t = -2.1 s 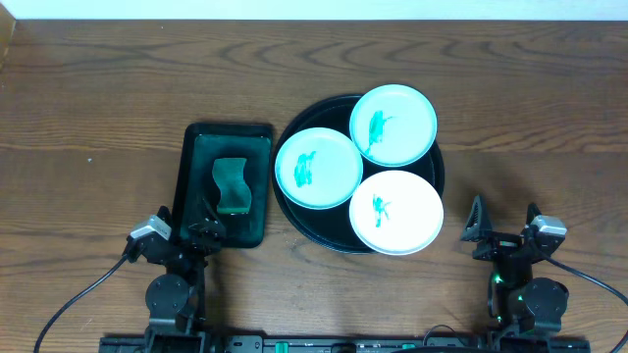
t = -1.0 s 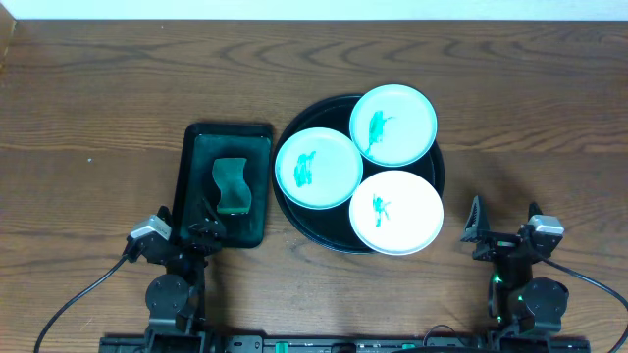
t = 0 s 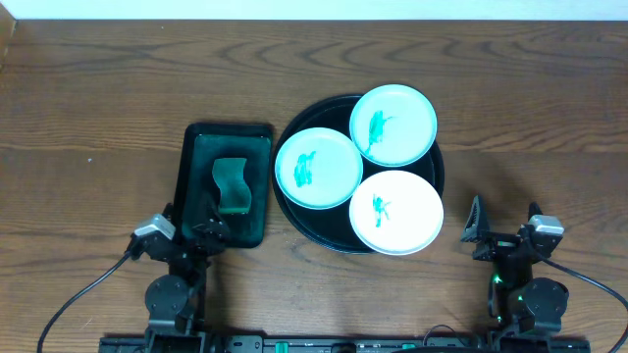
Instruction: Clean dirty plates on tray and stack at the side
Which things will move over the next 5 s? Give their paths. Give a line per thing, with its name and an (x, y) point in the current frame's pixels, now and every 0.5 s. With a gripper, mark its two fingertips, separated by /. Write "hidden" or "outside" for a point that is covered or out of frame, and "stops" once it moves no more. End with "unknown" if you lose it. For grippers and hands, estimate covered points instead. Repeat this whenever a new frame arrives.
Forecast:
robot's left gripper: (174, 203)/(207, 192) (174, 185)/(213, 177) (184, 173)/(225, 162) (192, 185)/(232, 176) stops
robot's right gripper: (478, 197)/(529, 203) (478, 197)/(529, 203) (477, 197)/(529, 203) (477, 197)/(529, 204) (465, 197)/(514, 197) (431, 225)/(475, 207) (414, 201)/(460, 187) (357, 196)/(398, 177) (336, 176)/(366, 174) (342, 173)/(370, 173) (336, 164)/(366, 165)

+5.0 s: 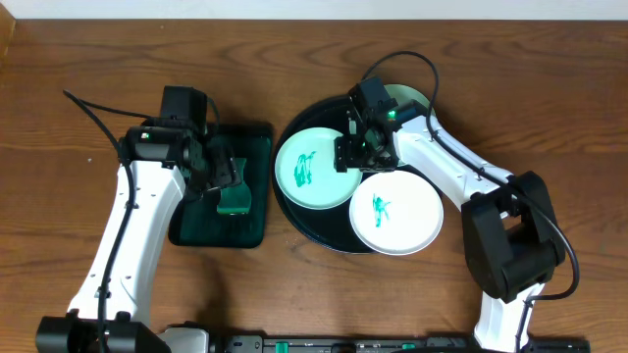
robot's left gripper: (193, 183)/(232, 173) (193, 183)/(232, 174) (193, 184)/(232, 174) (193, 183)/(232, 173) (198, 177)/(233, 168) (208, 183)/(234, 177) (225, 190)/(248, 185) (226, 182)/(252, 177) (225, 175)/(249, 170) (224, 171)/(248, 167) (230, 177)/(249, 173)
robot's right gripper: (336, 164)/(366, 165) (339, 167)/(368, 170) (356, 169)/(356, 169) (357, 170)/(357, 170) (358, 171)/(358, 171) stops

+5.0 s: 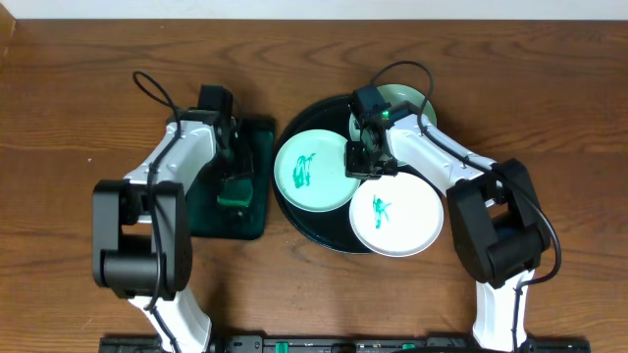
green sponge: (234, 179) (234, 170) (233, 163) hidden hidden hidden hidden (233, 162) (241, 164) (263, 165) (296, 164)
robot's left gripper: (230, 177)/(249, 173) (239, 171)/(241, 171) (227, 136)/(230, 136) (222, 108)/(224, 107) (217, 106)/(219, 106) (216, 109)/(218, 108) (228, 151)/(230, 151) (235, 157)/(237, 156) (236, 157)/(238, 157) (274, 160)/(276, 159) (299, 163)/(301, 163)

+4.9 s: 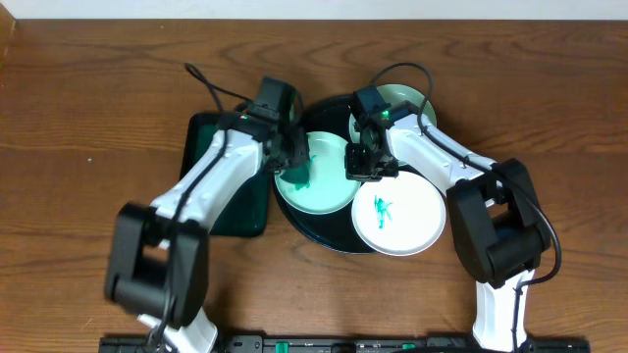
green sponge: (295, 162) (299, 171) (322, 177) (310, 174) (297, 173) (317, 182) (323, 178) (305, 169) (286, 168) (272, 164) (240, 172)
mint green plate: (318, 173) (318, 173) (318, 173) (318, 175) (318, 175) (320, 178) (321, 179) (319, 178) (315, 179) (311, 180) (302, 180)
mint green plate: (394, 126) (394, 126) (393, 125) (391, 124) (390, 123) (388, 122) (389, 122) (389, 124) (384, 124) (378, 122) (368, 117)
dark rectangular water tray: (225, 174) (225, 174) (225, 174) (225, 174) (225, 174) (225, 174) (225, 174) (224, 174) (221, 174) (218, 174) (212, 175)
robot's left gripper: (297, 154)/(300, 154) (307, 168)/(309, 168) (343, 181)/(345, 181) (299, 167)/(301, 167) (289, 170)/(292, 170) (339, 188)/(342, 189) (330, 170)/(332, 170) (293, 168)/(295, 168) (279, 175)/(282, 174) (261, 156)/(263, 156) (205, 172)/(207, 171)
robot's right gripper: (359, 179)/(359, 179) (360, 179)/(360, 179) (360, 180)/(360, 180) (360, 181)/(360, 181) (360, 181)/(360, 181) (362, 182)/(362, 182) (363, 184)/(363, 184) (363, 184)/(363, 184) (357, 185)/(357, 185) (355, 182)/(355, 182) (338, 168)/(338, 168)

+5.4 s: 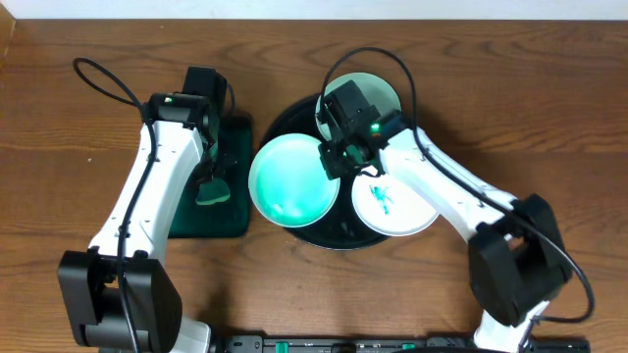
mint green plate: (294, 180) (310, 160) (340, 142) (359, 125) (357, 123) (353, 124) (348, 125) (344, 126) (343, 130) (381, 122) (491, 98)
robot's right gripper: (333, 161)/(333, 161) (349, 141)/(349, 141) (382, 118)/(382, 118) (398, 103)/(398, 103) (374, 100)/(374, 100) (367, 105)/(367, 105) (360, 109)/(360, 109) (358, 109)/(358, 109) (348, 131)/(348, 131) (417, 112)/(417, 112) (541, 114)/(541, 114)

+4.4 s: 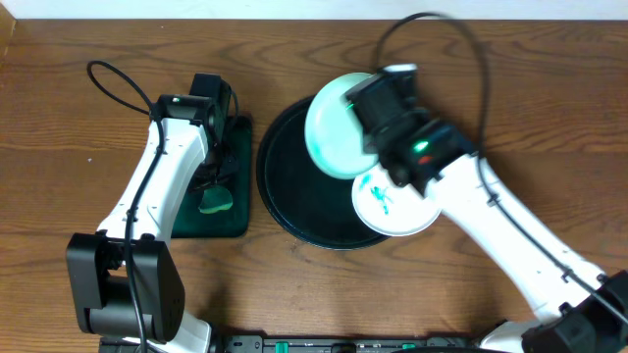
green sponge: (216, 186) (216, 186) (216, 186) (216, 186) (216, 186) (216, 186) (216, 186) (216, 186) (219, 181) (222, 174) (224, 170)
mint green plate: (352, 128) (462, 105) (507, 117) (506, 133) stops
white plate: (398, 194) (398, 194) (398, 194) (398, 194) (398, 194) (398, 194) (398, 194) (398, 194) (382, 195) (362, 196) (349, 197)
robot's left gripper: (209, 182)/(211, 181) (209, 182)/(211, 181) (209, 182)/(211, 181) (209, 182)/(211, 181) (209, 182)/(211, 181) (209, 182)/(211, 181) (209, 182)/(211, 181) (209, 182)/(211, 181) (208, 183)/(211, 182) (209, 178)/(212, 177) (256, 163)/(258, 162)
robot's right gripper: (395, 118)/(395, 118) (508, 109)/(508, 109) (563, 140)/(563, 140) (527, 155)/(547, 169) (533, 96)/(571, 113) (444, 157)/(482, 165) (427, 202)/(452, 213) (423, 201)/(440, 210) (420, 202)/(420, 202) (393, 202)/(393, 202) (387, 200)/(387, 200)

